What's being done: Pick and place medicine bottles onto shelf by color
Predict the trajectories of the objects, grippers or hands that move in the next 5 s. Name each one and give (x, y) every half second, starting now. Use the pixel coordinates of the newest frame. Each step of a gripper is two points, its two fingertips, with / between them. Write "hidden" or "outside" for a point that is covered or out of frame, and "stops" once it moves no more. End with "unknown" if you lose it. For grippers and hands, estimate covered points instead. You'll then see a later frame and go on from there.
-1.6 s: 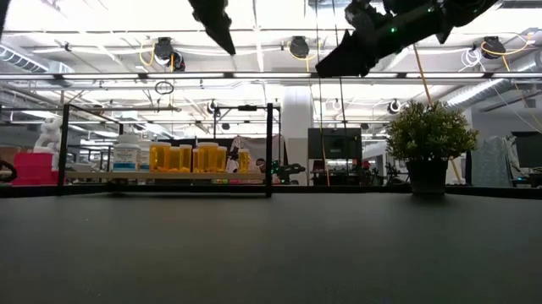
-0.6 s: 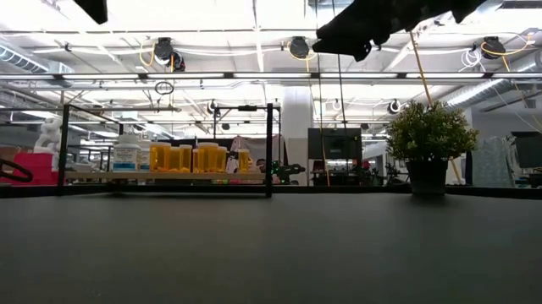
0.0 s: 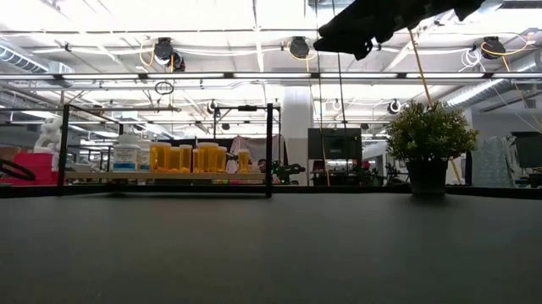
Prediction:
small amber pill bottle: hidden hidden hidden hidden hidden hidden (2, 68) (144, 47) (230, 52) (240, 83) (241, 104)
left gripper: outside outside outside outside outside outside (0, 41)/(17, 47) (130, 30)/(158, 35) (224, 43)/(236, 39) (239, 75)/(243, 72) (240, 97)/(244, 94)
right gripper: (314, 46)/(318, 31) (316, 42)/(321, 26) (318, 38)/(324, 22) (318, 38)/(324, 22) (318, 38)/(324, 22) (318, 38)/(324, 22) (320, 43)/(326, 28) (326, 57)/(333, 42) (335, 71)/(333, 67) stops

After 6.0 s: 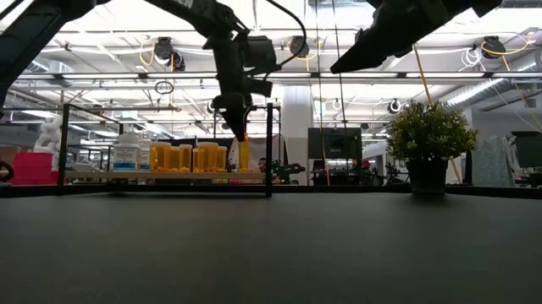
small amber pill bottle: (243, 147) (240, 157) stops
left gripper: (241, 142)/(245, 139) (237, 151)/(241, 148) (236, 153)/(241, 150) (242, 150)/(245, 147) (228, 95)/(232, 93) (195, 32)/(198, 31) (158, 27)/(161, 25) (166, 62)/(168, 59) (174, 87)/(175, 84) (175, 94)/(177, 90) (163, 95)/(165, 92)
right gripper: (332, 73)/(330, 68) (331, 70)/(328, 66) (330, 69)/(328, 64) (329, 68)/(328, 64) (330, 70)/(328, 66) (330, 77)/(329, 73) (326, 84)/(324, 79) (347, 103)/(345, 100) (369, 111)/(367, 107) (395, 99)/(394, 95) (402, 83)/(401, 79)

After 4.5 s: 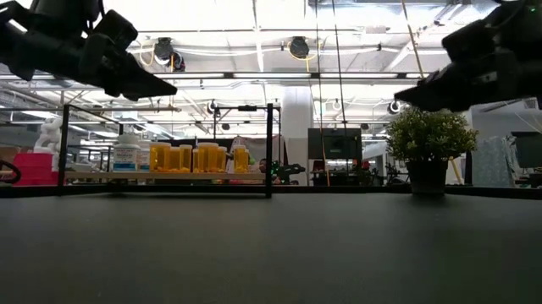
left gripper: (175, 94)/(177, 90) (163, 95)/(165, 92) (158, 93)/(160, 89) (153, 90)/(154, 87) (149, 90)/(151, 87) (149, 93)/(150, 90) (148, 97)/(149, 94) (147, 95)/(148, 92) (142, 81)/(143, 77) (133, 74)/(134, 69) (130, 75)/(130, 71)
right gripper: (395, 99)/(394, 95) (402, 83)/(401, 79) (407, 78)/(407, 73) (413, 72)/(412, 68) (417, 68)/(417, 64) (416, 72)/(416, 68) (417, 78)/(417, 73) stops

